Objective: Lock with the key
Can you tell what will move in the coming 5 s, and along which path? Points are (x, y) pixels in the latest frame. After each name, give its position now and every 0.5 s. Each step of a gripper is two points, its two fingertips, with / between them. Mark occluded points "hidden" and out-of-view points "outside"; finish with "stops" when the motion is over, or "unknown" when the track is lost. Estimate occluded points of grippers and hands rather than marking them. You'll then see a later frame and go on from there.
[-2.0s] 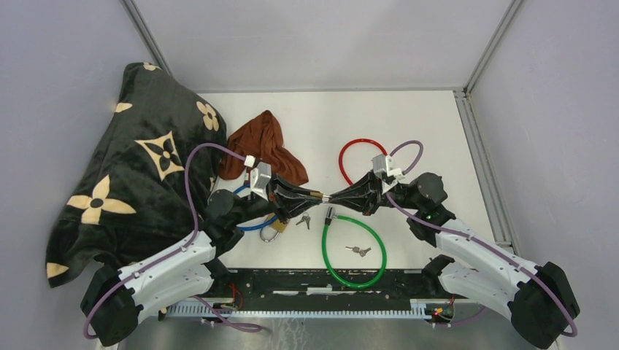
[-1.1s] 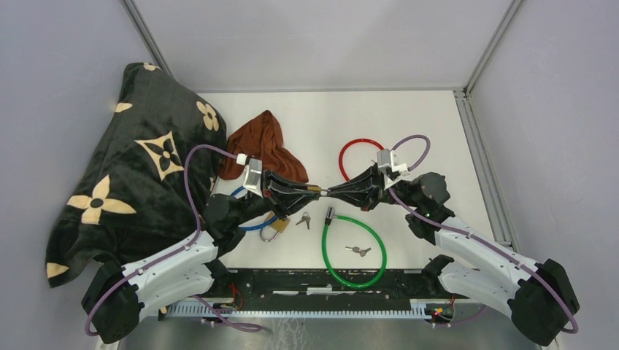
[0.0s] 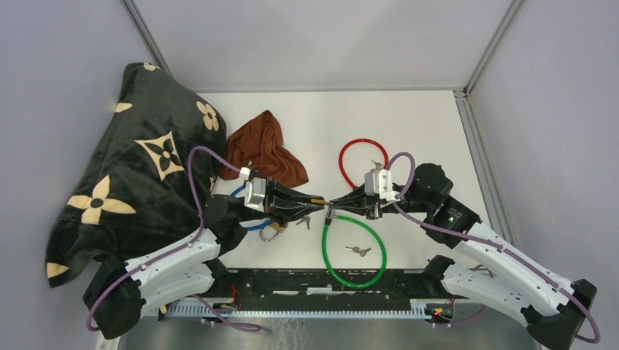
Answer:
small brass padlock: (320, 202) (322, 202) (322, 200) (321, 201) (320, 203) (321, 204) (321, 193) (320, 185) (319, 173) (320, 175) (318, 186)
robot's left gripper: (324, 202)/(324, 203) (325, 203)/(325, 204) (325, 201)/(325, 202) (323, 200)/(323, 201) (324, 202)/(324, 203) (324, 203)/(324, 204) (327, 194)/(327, 195) (326, 187)/(326, 188) (326, 175)/(326, 176) (325, 179)/(325, 180) (318, 194)/(319, 195)
robot's right gripper: (328, 204)/(328, 204) (333, 205)/(333, 202) (333, 208)/(333, 203) (329, 204)/(329, 204) (329, 208)/(329, 208) (329, 209)/(329, 209) (326, 198)/(326, 198) (323, 190)/(323, 190) (320, 175)/(320, 175) (323, 181)/(324, 177) (330, 211)/(331, 191)

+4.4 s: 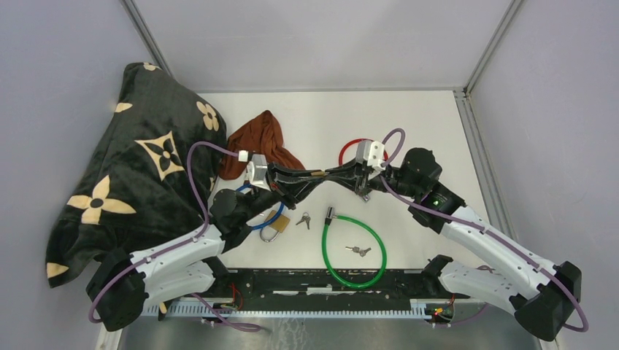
small brass padlock: (320, 174) (319, 184) (317, 195) (316, 203) (316, 204) (315, 193) (317, 181) (318, 170) hidden hidden hidden
small silver key: hidden hidden hidden hidden (304, 202) (305, 189) (307, 176) (309, 163) hidden hidden hidden
robot's left gripper: (325, 176)/(326, 177) (320, 192)/(320, 193) (318, 200)/(318, 201) (318, 202)/(319, 203) (307, 182)/(316, 213) (300, 193)/(304, 215) (305, 183)/(309, 196) (306, 176)/(311, 194) (287, 186)/(300, 189) (300, 192)/(312, 183) (302, 192)/(307, 187)
robot's right gripper: (322, 175)/(322, 174) (329, 211)/(330, 191) (326, 211)/(327, 192) (319, 206)/(319, 204) (321, 206)/(321, 206) (320, 199)/(320, 199) (323, 188)/(323, 188) (322, 176)/(322, 176) (342, 192)/(342, 192) (318, 189)/(318, 189) (306, 197)/(306, 197)

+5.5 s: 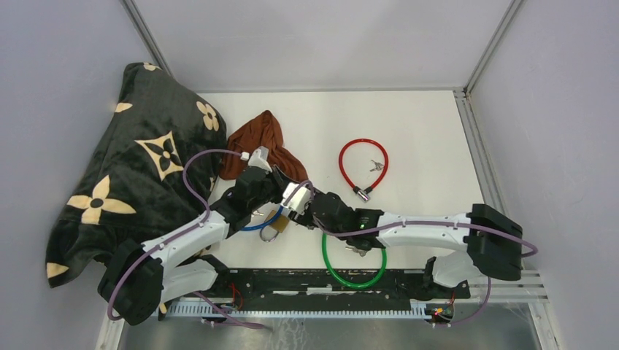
small brass padlock: hidden (306, 204) (310, 204) (316, 201) (318, 193) (320, 190) (320, 194) (319, 200) (318, 206) hidden (321, 209)
small silver key: hidden hidden hidden hidden (318, 180) (320, 182) (322, 187) (323, 194) (323, 200) hidden hidden
robot's left gripper: (300, 185)/(301, 185) (311, 205)/(312, 206) (322, 199)/(322, 200) (327, 201)/(327, 203) (326, 193)/(328, 200) (325, 196)/(325, 196) (321, 194)/(321, 194) (319, 207)/(319, 207) (318, 211)/(318, 211) (316, 216)/(316, 216) (315, 211)/(317, 224)
robot's right gripper: (299, 208)/(308, 193) (327, 220)/(328, 200) (314, 223)/(316, 201) (310, 214)/(310, 211) (311, 205)/(311, 205) (313, 200)/(313, 200) (321, 217)/(323, 195) (328, 206)/(329, 183) (321, 213)/(319, 197) (315, 212)/(315, 210) (319, 213)/(319, 212)

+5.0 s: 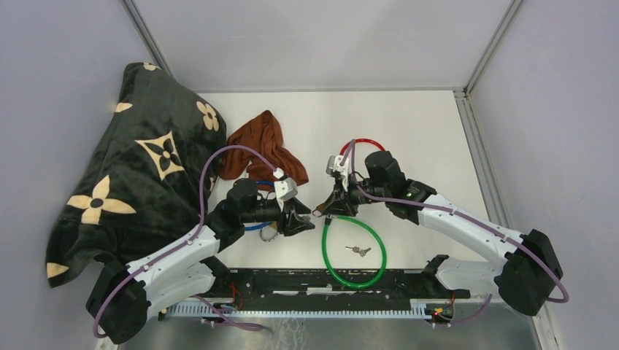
small brass padlock: (321, 209) (322, 200) (322, 194) stops
robot's left gripper: (311, 212)/(314, 225) (307, 195)/(312, 209) (307, 189)/(311, 200) (313, 191)/(315, 195) (314, 193)/(314, 193) (314, 195)/(314, 195) (314, 198)/(314, 198) (314, 197)/(314, 198) (311, 195)/(313, 200) (314, 197)/(314, 199) (318, 197)/(318, 197)
robot's right gripper: (322, 209)/(322, 207) (322, 197)/(322, 195) (324, 193)/(324, 191) (324, 192)/(324, 190) (321, 197)/(322, 189) (319, 202)/(319, 192) (319, 204)/(319, 191) (320, 198)/(320, 196) stops

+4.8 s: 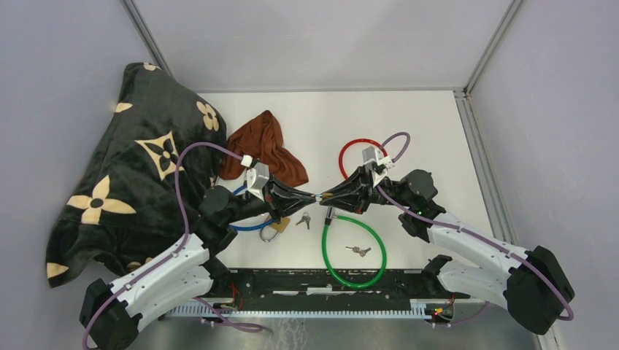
small brass padlock: (324, 195) (323, 190) (320, 183) (320, 194) (319, 203) (316, 201) (312, 190) (308, 179) hidden hidden (315, 188)
small silver key: hidden hidden hidden hidden (332, 202) (330, 203) (342, 200) (353, 197) (347, 199) (338, 198) (333, 197)
robot's left gripper: (316, 198)/(316, 198) (319, 193)/(319, 193) (319, 187)/(319, 187) (313, 194)/(313, 194) (313, 203)/(313, 203) (314, 204)/(314, 204) (302, 186)/(302, 186) (311, 180)/(311, 180) (317, 184)/(319, 194) (296, 161)/(314, 182) (224, 175)/(248, 171)
robot's right gripper: (320, 198)/(320, 196) (319, 193)/(319, 191) (315, 186)/(315, 184) (332, 201)/(335, 178) (334, 205)/(334, 190) (327, 205)/(327, 205) (352, 196)/(352, 196) (354, 198)/(354, 198) (350, 201)/(350, 201) (334, 192)/(334, 192) (332, 175)/(349, 160)

